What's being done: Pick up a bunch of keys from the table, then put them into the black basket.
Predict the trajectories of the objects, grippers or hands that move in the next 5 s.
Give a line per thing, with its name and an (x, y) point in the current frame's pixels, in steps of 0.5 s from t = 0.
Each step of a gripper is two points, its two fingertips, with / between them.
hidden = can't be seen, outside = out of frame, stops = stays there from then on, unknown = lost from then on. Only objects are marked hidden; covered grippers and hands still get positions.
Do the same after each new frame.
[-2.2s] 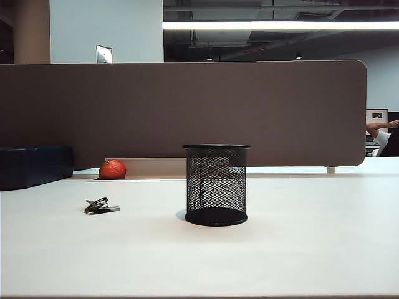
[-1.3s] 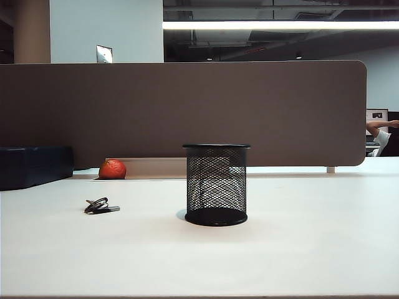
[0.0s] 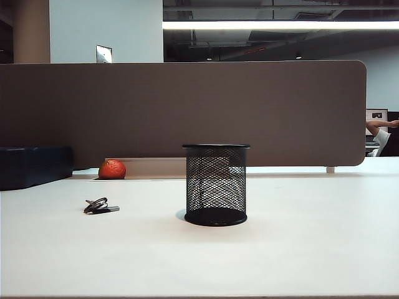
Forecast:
bunch of keys: (101, 206) (101, 206) (101, 206) (101, 206) (101, 206) (101, 206) (101, 206) (101, 203) (105, 182) (115, 133) (151, 74)
robot's left gripper: outside outside/(23, 7) (32, 94)/(67, 89) (55, 143)/(85, 142) (74, 166)/(102, 166) (79, 196)/(105, 196) (94, 205)/(120, 211) (91, 209)/(107, 214) (105, 209)/(107, 209) (118, 132)/(120, 131) (155, 71)/(156, 70)

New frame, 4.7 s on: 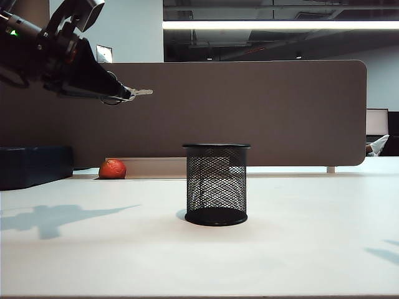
bunch of keys: (123, 92) (174, 67) (203, 127) (199, 133) (229, 210) stops
robot's left gripper: (126, 95)/(128, 94) (179, 66)/(181, 64) (206, 128)/(208, 127) (205, 130)/(207, 129) (203, 125)/(212, 121) (213, 76)/(214, 75) (156, 38)/(158, 38) outside outside outside outside

